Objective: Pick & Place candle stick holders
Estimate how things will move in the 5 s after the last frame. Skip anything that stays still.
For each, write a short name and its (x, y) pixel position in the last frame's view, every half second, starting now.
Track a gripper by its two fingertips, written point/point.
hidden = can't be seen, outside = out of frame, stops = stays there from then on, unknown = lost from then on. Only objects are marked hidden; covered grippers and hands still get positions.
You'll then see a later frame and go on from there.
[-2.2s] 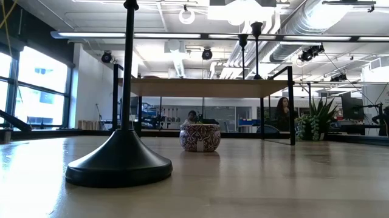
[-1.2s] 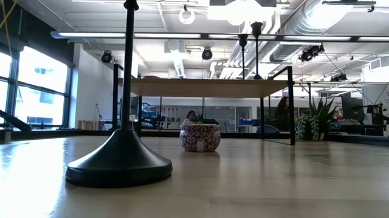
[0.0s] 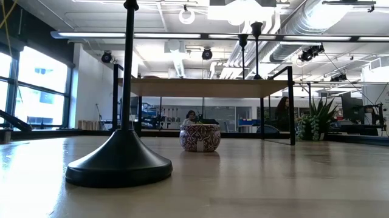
blue patterned ceramic pot: hidden hidden hidden (157, 33) (165, 48) (168, 62) (168, 65) (168, 72) stops
robot's left gripper: outside outside outside (158, 8)/(165, 18) (172, 30)/(175, 40) (175, 46)/(176, 56) (175, 47)/(176, 57) (174, 57)/(174, 67) (175, 60)/(174, 71) stops

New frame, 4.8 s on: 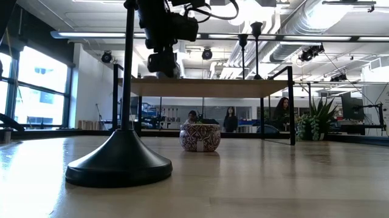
robot's left gripper: (174, 60)/(174, 69) (174, 60)/(174, 74) (175, 55)/(175, 71) (184, 42)/(184, 57) outside/(176, 3) outside outside outside outside outside (107, 23)/(103, 2)

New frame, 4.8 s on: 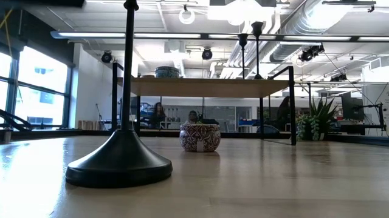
black candlestick holder: (123, 109) (123, 109) (123, 109) (121, 106) (116, 99) (111, 92) (122, 18) hidden hidden hidden hidden
robot's left gripper: outside (131, 31)/(116, 2) (159, 44)/(145, 15) (159, 48)/(147, 19) (155, 39)/(151, 30) (147, 26)/(146, 25) outside outside outside outside outside

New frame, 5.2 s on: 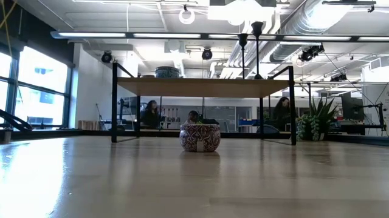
black candlestick holder: hidden hidden hidden hidden hidden hidden hidden hidden (205, 38) (211, 39) (217, 41)
robot's right gripper: outside outside outside outside outside outside outside outside (206, 29)/(207, 29) (209, 43)/(209, 43) (214, 49)/(215, 49)

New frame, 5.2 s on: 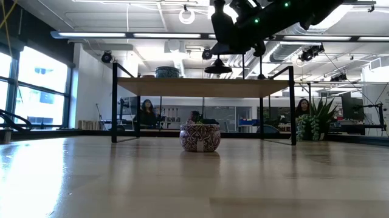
black candlestick holder: (218, 41) (219, 44) (220, 47) stops
robot's right gripper: (214, 48)/(215, 48) (215, 51)/(216, 51) (218, 58)/(219, 58) (215, 57)/(217, 58) (212, 55)/(215, 56) (211, 54)/(216, 55) (212, 52)/(217, 54) (219, 39)/(224, 40) (221, 35)/(226, 36) (219, 22)/(223, 26) (214, 1)/(216, 7)

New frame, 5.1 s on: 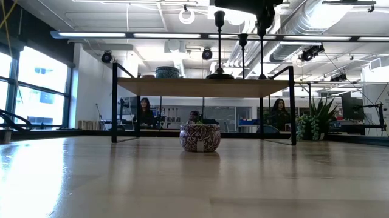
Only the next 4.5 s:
robot's right gripper: outside/(215, 5) outside outside outside outside outside outside/(212, 6) outside/(211, 2) outside outside

